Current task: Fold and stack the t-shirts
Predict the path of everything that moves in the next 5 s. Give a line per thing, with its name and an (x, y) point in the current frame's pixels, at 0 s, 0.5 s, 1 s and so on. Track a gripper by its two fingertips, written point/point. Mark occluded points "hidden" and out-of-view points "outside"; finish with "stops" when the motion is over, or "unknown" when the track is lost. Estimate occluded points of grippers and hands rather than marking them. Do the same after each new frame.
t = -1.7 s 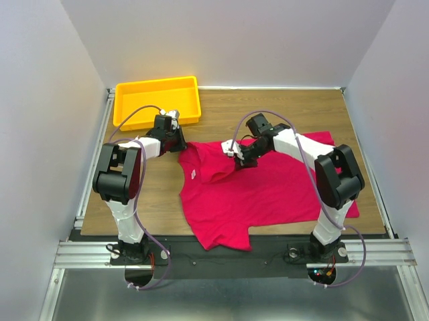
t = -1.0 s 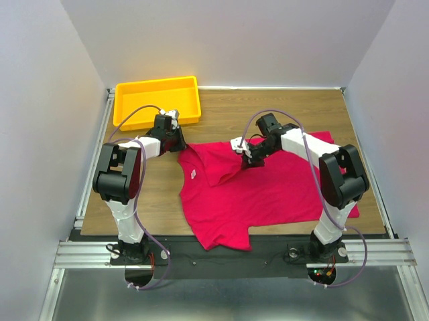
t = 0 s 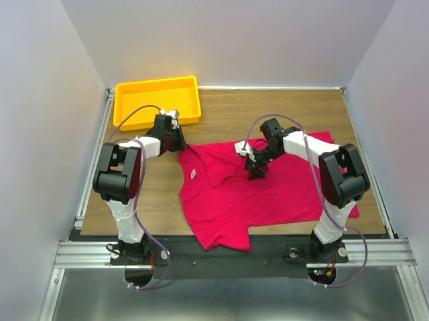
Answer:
robot's left gripper: (185, 146)/(186, 146) (185, 146)/(186, 146) (185, 147)/(187, 146) (185, 147)/(187, 146) (185, 147)/(187, 146) (186, 146)/(187, 146) (186, 146)/(188, 146) (186, 146)/(188, 146) (183, 145)/(188, 144) (163, 136)/(175, 134) (176, 143)/(186, 140)
robot's right gripper: (247, 180)/(245, 170) (225, 181)/(221, 170) (215, 186)/(214, 178) (212, 188)/(211, 181) (212, 187)/(211, 182) (211, 186)/(211, 186) (207, 188)/(207, 188) (206, 190)/(206, 190) (205, 183)/(204, 174) (306, 126)/(315, 123) (328, 131)/(338, 132)

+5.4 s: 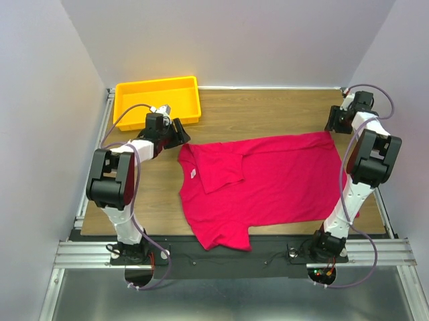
red t-shirt: (261, 185) (261, 185) (261, 185) (260, 185) (258, 184) (255, 183) (253, 182) (251, 181) (250, 177) stops
robot's left gripper: (179, 141)/(190, 138) (183, 145)/(194, 142) (187, 145)/(187, 145) (185, 145)/(185, 145) (183, 144)/(183, 144) (180, 144)/(180, 144) (176, 143)/(176, 143) (175, 142)/(175, 142) (173, 141)/(173, 141) (169, 136)/(174, 135) (165, 133)/(171, 132)
robot's right gripper: (326, 129)/(336, 131) (323, 132)/(333, 134) (322, 132)/(332, 134) (324, 126)/(334, 128) (321, 129)/(330, 131) (317, 129)/(325, 131) (316, 130)/(321, 132) (317, 126)/(317, 126) (318, 120)/(318, 120) (318, 122)/(322, 123) (314, 134)/(319, 135)

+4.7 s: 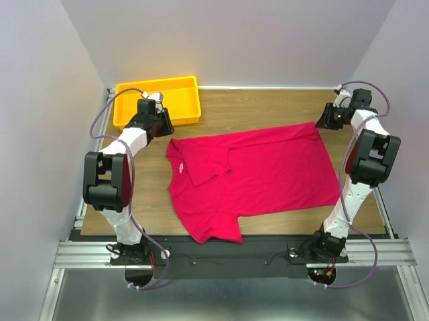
robot's left gripper: (168, 130)/(173, 129) (164, 135)/(170, 134) (164, 141)/(170, 140) (164, 140)/(169, 139) (163, 141)/(169, 140) (163, 141)/(169, 140) (164, 141)/(169, 140) (164, 140)/(170, 139) (164, 142)/(170, 141) stops
robot's right gripper: (316, 126)/(320, 127) (314, 134)/(319, 135) (315, 134)/(321, 135) (315, 135)/(322, 132) (314, 135)/(316, 127) (311, 140)/(313, 132) (312, 134)/(312, 134) (313, 126)/(313, 126) (311, 131)/(311, 131) (317, 137)/(321, 128) (312, 118)/(321, 116)

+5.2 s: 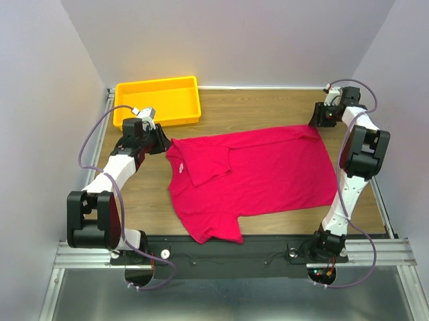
robot's left gripper: (166, 144)/(171, 143) (168, 145)/(173, 144) (169, 147)/(175, 146) (170, 147)/(175, 147) (170, 147)/(175, 147) (172, 149)/(177, 149) (173, 149)/(178, 149) (171, 147)/(176, 147) (193, 174)/(198, 172) (194, 215)/(202, 211) (200, 231)/(209, 227)
robot's right gripper: (309, 125)/(317, 125) (311, 126)/(314, 126) (316, 114)/(316, 114) (318, 118)/(322, 118) (317, 115)/(323, 114) (310, 129)/(312, 129) (313, 128)/(315, 128) (322, 120)/(328, 118) (315, 152)/(324, 149) (313, 169)/(322, 164) (312, 172)/(321, 168)

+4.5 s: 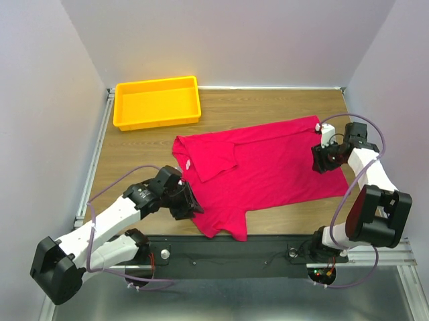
red t-shirt: (256, 172) (256, 172) (256, 172) (257, 170) (259, 167) stops
robot's left gripper: (194, 215)/(202, 211) (200, 231)/(209, 227) (204, 235)/(211, 232) (209, 221)/(209, 221) (203, 185)/(203, 185) (203, 162)/(211, 161) (162, 160)/(180, 155) (150, 170)/(166, 162) (155, 169)/(171, 163) (179, 167)/(195, 167) (188, 164)/(203, 170)
robot's right gripper: (313, 169)/(322, 164) (312, 172)/(321, 168) (313, 172)/(322, 168) (314, 171)/(323, 167) (310, 172)/(319, 167) (291, 177)/(296, 170) (224, 213)/(222, 200) (217, 218)/(218, 206) (219, 203)/(219, 203) (230, 178)/(230, 178) (234, 167)/(234, 167)

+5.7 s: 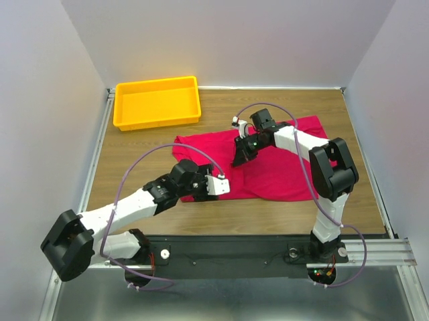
robot's left gripper: (210, 171)/(212, 189) (213, 172)/(213, 188) (217, 177)/(216, 192) (222, 180)/(221, 192) (221, 183)/(221, 183) (222, 178)/(222, 178) (217, 178)/(217, 178) (213, 174)/(213, 174) stops
robot's right gripper: (233, 165)/(233, 165) (232, 167)/(232, 166) (232, 167)/(232, 167) (232, 167)/(232, 167) (232, 167)/(232, 167) (233, 166)/(234, 166) (244, 150)/(251, 144) (322, 170)/(335, 165) (341, 186)/(353, 185) (343, 190)/(348, 190) (344, 191)/(352, 191)

